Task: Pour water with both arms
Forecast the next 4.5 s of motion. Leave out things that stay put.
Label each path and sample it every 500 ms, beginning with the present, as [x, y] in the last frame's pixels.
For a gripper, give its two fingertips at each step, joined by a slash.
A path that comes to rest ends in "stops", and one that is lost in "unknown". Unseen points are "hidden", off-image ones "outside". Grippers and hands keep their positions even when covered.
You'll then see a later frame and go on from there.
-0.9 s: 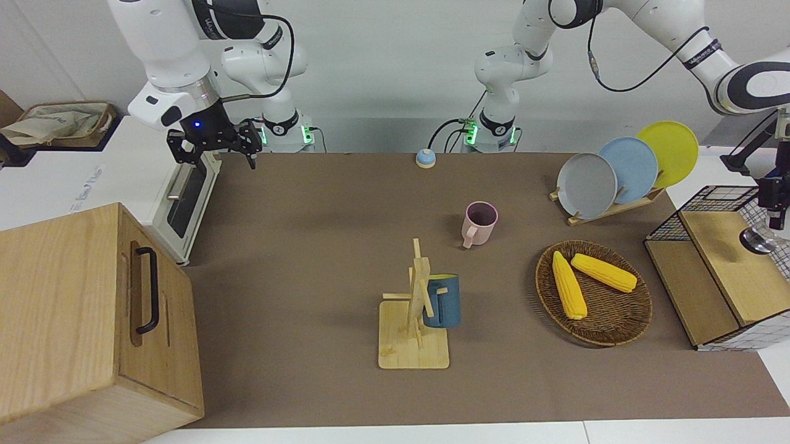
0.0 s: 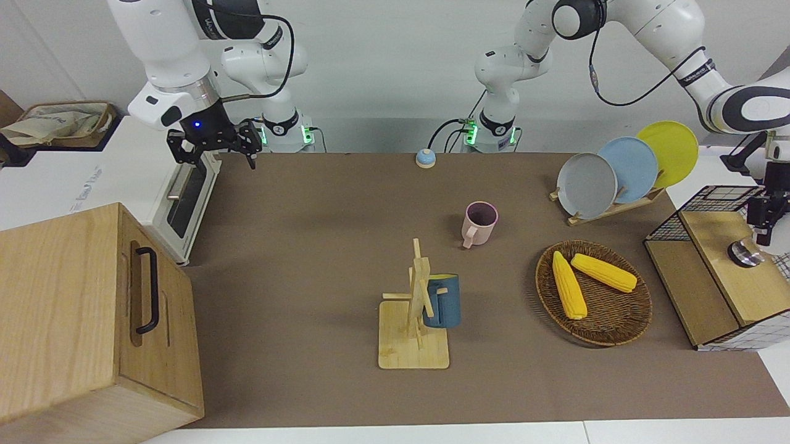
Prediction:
right gripper: [764, 244]/[778, 234] [764, 243]/[778, 234] [761, 239]/[783, 232] [756, 230]/[788, 224] [747, 200]/[789, 200] [713, 188]/[757, 189] [676, 179]/[720, 179] [642, 171]/[686, 172] [603, 171]/[647, 173] [564, 170]/[609, 173]

